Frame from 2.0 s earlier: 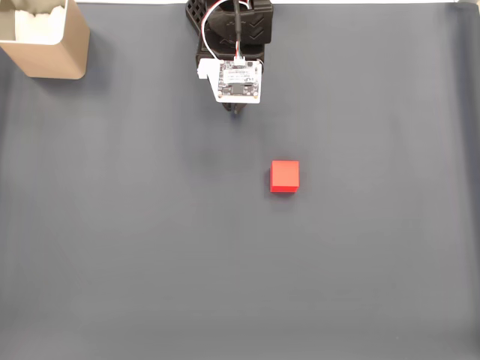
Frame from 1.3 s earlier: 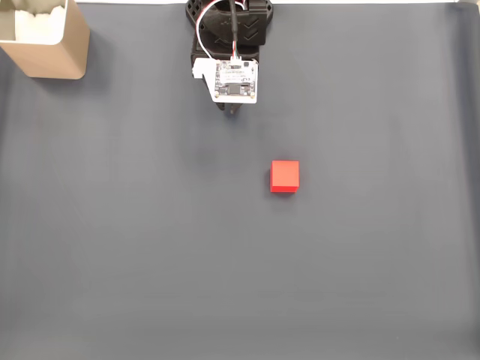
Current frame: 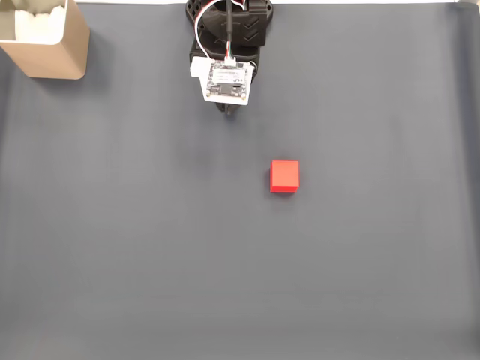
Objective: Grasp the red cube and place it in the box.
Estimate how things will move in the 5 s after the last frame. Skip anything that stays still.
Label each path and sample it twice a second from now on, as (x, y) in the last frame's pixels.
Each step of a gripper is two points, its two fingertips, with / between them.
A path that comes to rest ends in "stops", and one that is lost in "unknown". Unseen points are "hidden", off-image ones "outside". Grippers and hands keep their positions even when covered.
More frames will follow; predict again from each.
black robot gripper: (223, 112)/(228, 115) (222, 125)/(228, 128) (227, 128)/(235, 130) (245, 130)/(254, 132) (263, 132)/(272, 133) (276, 135)/(286, 136) (281, 144)/(293, 145) (271, 158)/(321, 155) (267, 164)/(326, 159) (264, 169)/(325, 161) (266, 173)/(325, 164)

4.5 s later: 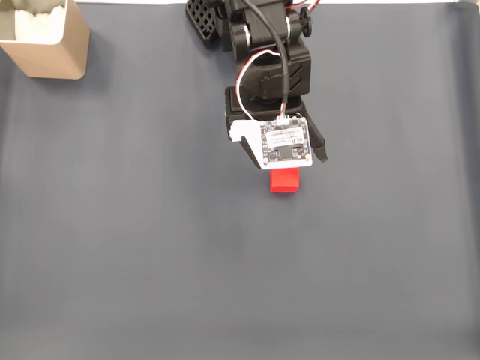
red cube: (284, 176) (284, 176) (284, 176) (284, 176) (284, 176) (283, 178) (281, 178) (281, 178) (251, 178) (185, 174) (114, 153)
black robot gripper: (264, 169)/(325, 161) (266, 173)/(325, 164) (268, 176)/(326, 166) (269, 178)/(325, 167) (269, 178)/(325, 166) (269, 179)/(299, 177) (268, 179)/(295, 178) (267, 179)/(295, 178) (235, 177)/(269, 178) (169, 169)/(205, 179) (102, 146)/(137, 166)

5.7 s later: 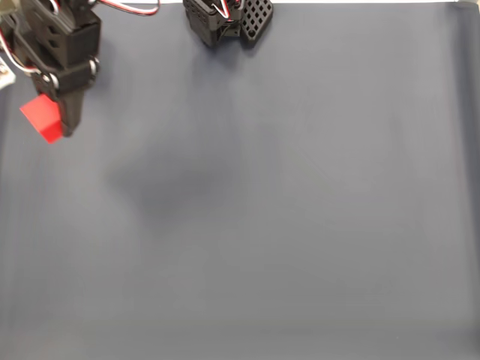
red cube: (45, 119) (15, 74) (14, 49) (14, 25) (13, 0) (16, 1) (20, 2) (26, 6) (41, 26) (47, 34) (47, 34)
black robot gripper: (39, 108)/(67, 136) (11, 61)/(31, 94) (12, 41)/(27, 65) (14, 20)/(22, 37) (15, 0)/(18, 9) (19, 0)/(22, 12) (24, 0)/(27, 16) (27, 0)/(29, 23) (27, 0)/(27, 42) (27, 0)/(24, 53) (27, 2)/(24, 52)

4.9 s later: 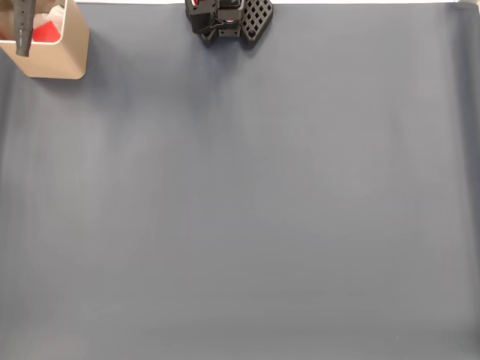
black robot gripper: (27, 0)/(23, 56) (25, 9)/(28, 36) (66, 65)/(71, 84) (106, 121)/(113, 131) (181, 159)/(191, 164) (232, 160)/(242, 162) (245, 150)/(254, 151) (241, 142)/(250, 143) (237, 134)/(245, 136) (234, 124)/(242, 127) (233, 115)/(240, 118)

